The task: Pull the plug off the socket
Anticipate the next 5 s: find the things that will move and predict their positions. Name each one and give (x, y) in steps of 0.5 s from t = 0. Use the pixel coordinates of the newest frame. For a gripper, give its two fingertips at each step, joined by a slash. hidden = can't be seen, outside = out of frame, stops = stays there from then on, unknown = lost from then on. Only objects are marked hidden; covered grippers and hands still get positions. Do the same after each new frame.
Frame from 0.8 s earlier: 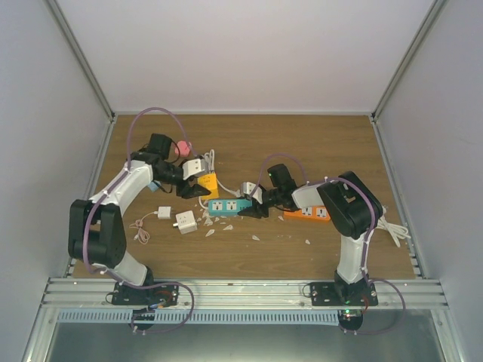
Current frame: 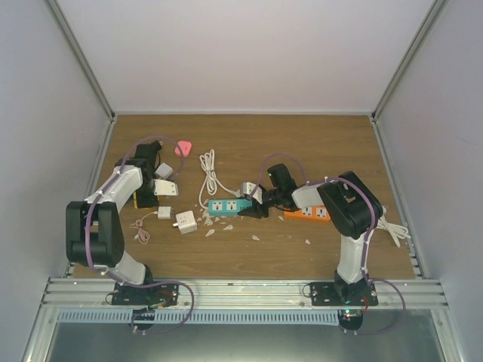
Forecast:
teal power strip with white cord: (232, 207) (232, 207) (232, 207) (232, 207) (237, 204) (245, 200) (259, 195) (282, 190) (298, 189) (305, 190) (306, 190)
robot's left gripper: (149, 190)/(150, 206) (144, 188)/(146, 208) (147, 180)/(152, 205) (150, 154)/(163, 178) (153, 159)/(167, 182) (154, 158)/(168, 181) (156, 158)/(169, 181) (164, 155)/(177, 179) (170, 149)/(183, 172) (180, 136)/(194, 156) (176, 123)/(193, 138)
robot's right gripper: (239, 213)/(239, 201) (240, 217)/(241, 199) (232, 195)/(233, 176) (214, 180)/(214, 162) (202, 179)/(203, 168) (243, 153)/(246, 145) (282, 152)/(285, 146) (333, 166)/(337, 161) (363, 181)/(368, 176) (352, 176)/(364, 164) (311, 152)/(326, 131)

